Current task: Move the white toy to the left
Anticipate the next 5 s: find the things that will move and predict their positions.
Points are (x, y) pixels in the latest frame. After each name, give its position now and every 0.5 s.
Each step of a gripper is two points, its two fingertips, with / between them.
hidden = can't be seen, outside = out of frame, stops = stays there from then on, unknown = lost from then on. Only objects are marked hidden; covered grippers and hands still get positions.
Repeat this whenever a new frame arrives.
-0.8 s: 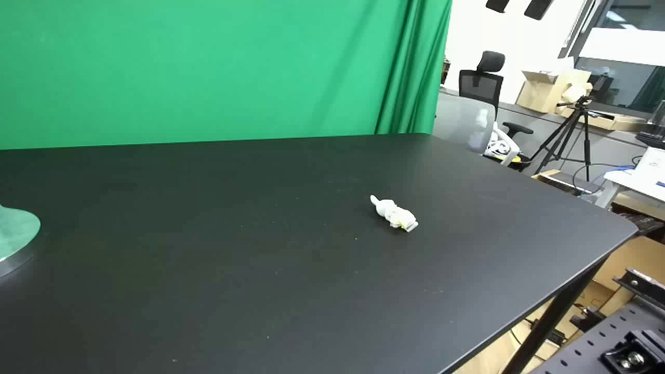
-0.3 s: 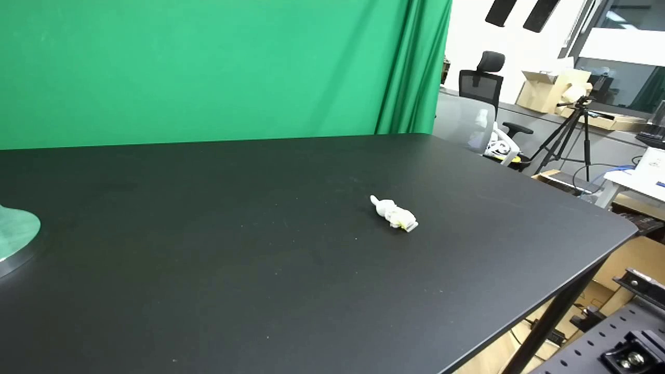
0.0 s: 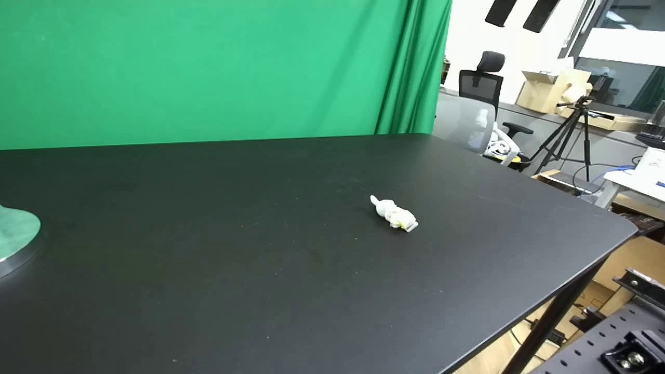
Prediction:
white toy figurine: (395, 214) (395, 214) (395, 214) (395, 214) (395, 214) (395, 214) (395, 214) (395, 214) (395, 214) (390, 200) (373, 192)
gripper: (530, 26)/(498, 21) (514, 28)/(481, 24) (477, 78)/(448, 81) (442, 125)/(417, 134) (426, 156)/(403, 169) (426, 165)/(403, 180) (432, 188)/(409, 205) (419, 194)/(392, 209) (404, 209)/(388, 218) (397, 206)/(387, 211) (377, 182)/(367, 186)

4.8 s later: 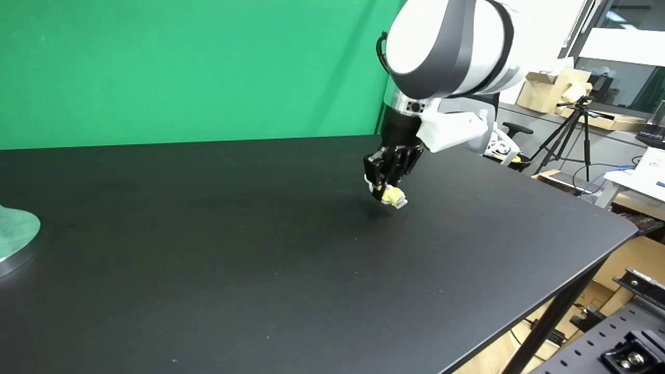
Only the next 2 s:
white toy figurine: (387, 192) (354, 191) (321, 190) stops
gripper: (388, 192)/(378, 196) (355, 179)/(344, 183) (326, 188)/(313, 193) (321, 161)/(293, 171) (324, 128)/(290, 138)

